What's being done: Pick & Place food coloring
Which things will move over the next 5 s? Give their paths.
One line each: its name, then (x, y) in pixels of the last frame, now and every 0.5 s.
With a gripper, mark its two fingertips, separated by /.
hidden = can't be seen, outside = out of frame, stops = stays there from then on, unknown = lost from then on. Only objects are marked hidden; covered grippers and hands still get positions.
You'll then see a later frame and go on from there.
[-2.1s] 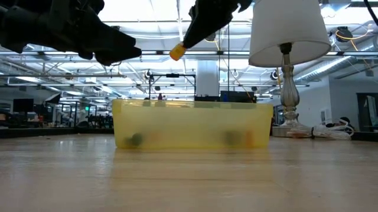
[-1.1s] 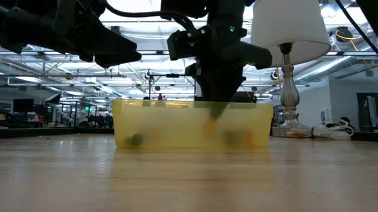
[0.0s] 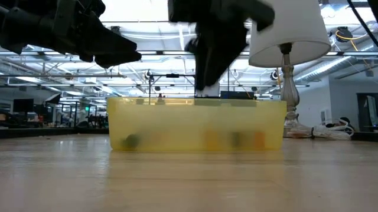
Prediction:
black food coloring bottle: hidden hidden hidden hidden hidden hidden hidden hidden hidden (161, 88) (166, 95)
robot's left gripper: (142, 54)/(137, 45) (146, 61)/(149, 52) (149, 62)/(151, 53) (149, 64)/(151, 55) (151, 82)/(157, 76) (148, 60)/(157, 56) (159, 95)/(169, 92) (162, 118)/(171, 116) (163, 120)/(169, 120) (162, 87)/(166, 86) (162, 37)/(163, 33)
robot's right gripper: (206, 91)/(200, 92) (229, 11)/(223, 19) (270, 36)/(269, 40) (291, 51)/(287, 55) stops

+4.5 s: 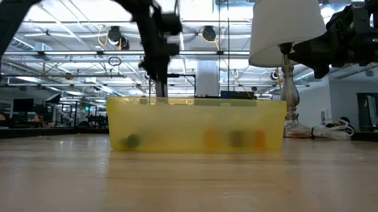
black food coloring bottle: (161, 88) (166, 95) (171, 101) (177, 107) (176, 110) stops
purple food coloring bottle: (160, 114) (160, 114) (160, 114) (160, 114) (160, 114) (160, 114) (160, 114) (160, 114) hidden hidden (164, 72)
robot's left gripper: (162, 87)/(166, 86) (162, 37)/(163, 33) (169, 90)/(169, 91) (181, 100)/(182, 100) (178, 112)/(179, 111) (171, 83)/(177, 77) (146, 81)/(156, 77) (154, 99)/(159, 98) (158, 115)/(162, 115) (157, 118)/(159, 120) (164, 101)/(164, 101)

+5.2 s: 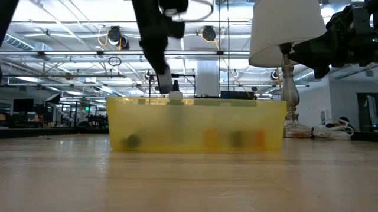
purple food coloring bottle: (164, 72) (164, 80) (165, 87) (166, 102) (167, 106) stops
robot's left gripper: (163, 78)/(163, 77) (157, 37)/(153, 33) (165, 87)/(160, 85) (162, 112)/(156, 111) (171, 92)/(159, 83) (158, 17)/outside (105, 30)/(79, 5) (90, 49)/(67, 26) (92, 60)/(73, 39) stops
robot's right gripper: (291, 51)/(288, 57) (291, 51)/(288, 57) (291, 51)/(288, 57) (291, 51)/(288, 57) (291, 51)/(288, 57) (291, 48)/(288, 54) (292, 37)/(288, 44) (294, 26)/(290, 36) (296, 19)/(291, 29) (237, 12)/(240, 19) (203, 72)/(212, 75)

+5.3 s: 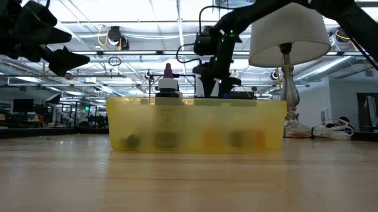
green food coloring bottle: hidden hidden hidden hidden hidden hidden hidden (218, 67) (232, 76) (233, 98) (233, 111)
robot's right gripper: (207, 98)/(218, 100) (207, 113)/(218, 114) (205, 114)/(216, 114) (205, 114)/(216, 115) (206, 120)/(216, 120) (206, 119)/(215, 120) (200, 105)/(204, 106) (209, 46)/(212, 50) (227, 85)/(230, 87) (226, 105)/(228, 106) (227, 115)/(229, 115)

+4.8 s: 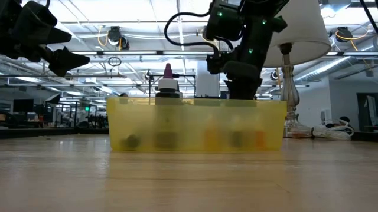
blue food coloring bottle: (225, 114) hidden hidden hidden hidden hidden hidden hidden (193, 15) (205, 69) (208, 105)
robot's right gripper: (228, 116)/(230, 116) (224, 105)/(230, 107) (219, 65)/(227, 72) (222, 78)/(229, 80) (223, 102)/(229, 102) (221, 116)/(228, 115) (223, 115)/(227, 115) (213, 93)/(217, 94) (192, 1)/(194, 9) (209, 72)/(209, 74) (211, 104)/(210, 106)

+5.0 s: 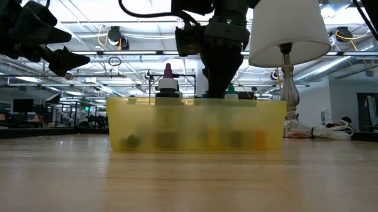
robot's right gripper: (211, 104)/(210, 106) (206, 102)/(208, 106) outside outside outside (317, 12)/(295, 29) (307, 46)/(290, 60) stops

